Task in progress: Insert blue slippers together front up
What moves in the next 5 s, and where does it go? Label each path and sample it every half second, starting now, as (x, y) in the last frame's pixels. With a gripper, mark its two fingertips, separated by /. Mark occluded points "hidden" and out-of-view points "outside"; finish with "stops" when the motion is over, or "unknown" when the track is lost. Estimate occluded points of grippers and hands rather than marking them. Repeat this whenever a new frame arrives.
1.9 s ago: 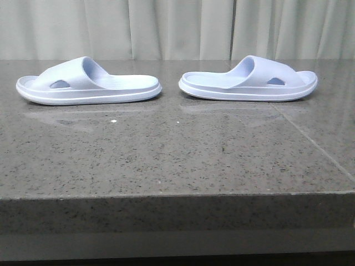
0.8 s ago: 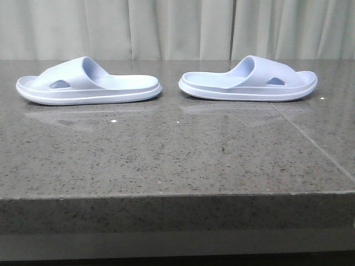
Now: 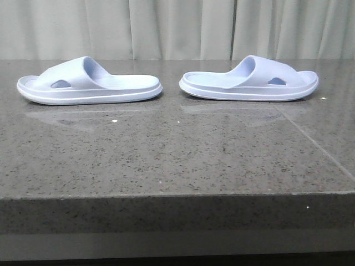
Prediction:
pale blue slipper: (89, 85) (89, 85) (89, 85) (89, 85) (89, 85) (89, 85) (89, 85) (92, 85) (90, 75) (86, 62) (85, 54)
left gripper: outside outside outside outside outside (21, 74)/(0, 90) (30, 81)/(11, 93) (40, 81)/(26, 91) (35, 66)/(22, 76) (29, 51)/(16, 62) (27, 43)/(14, 55)

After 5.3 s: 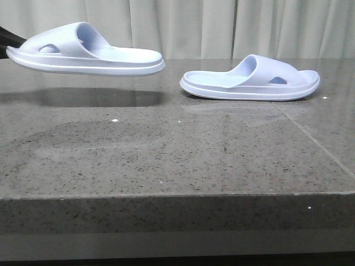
pale blue slipper: (85, 55) (85, 57) (85, 60) (85, 61) (85, 62) (96, 58) (117, 62) (130, 69) (137, 67) (143, 80) (144, 90)
pale blue slipper: (250, 83) (250, 83) (250, 83) (243, 82) (248, 77) (228, 49) (189, 40) (169, 48) (175, 47) (182, 57) (183, 65)
left gripper: (27, 43)/(14, 55) (27, 45)/(14, 57) (28, 46)/(14, 58) (28, 47)/(14, 58) (28, 47)/(14, 58) (38, 45)/(25, 56) (64, 41)/(51, 50) (82, 42)/(70, 49) (89, 44)/(77, 51) (80, 39)/(67, 63) (51, 39)/(42, 58)
right gripper: outside outside (307, 69)/(328, 87) (295, 71)/(311, 83) (297, 61)/(311, 72) (282, 38)/(294, 50) (239, 29)/(252, 41) (213, 33)/(228, 43) (218, 30)/(228, 48) (238, 35)/(247, 58) (268, 41)/(274, 55)

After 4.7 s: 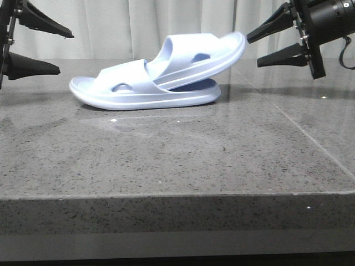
left gripper: (73, 36)/(60, 71) (36, 40)/(30, 50) outside outside outside outside outside outside outside outside outside
right gripper: (247, 39)/(257, 63) (281, 42)/(286, 49) (324, 2)/(329, 7) outside outside outside outside outside outside outside outside

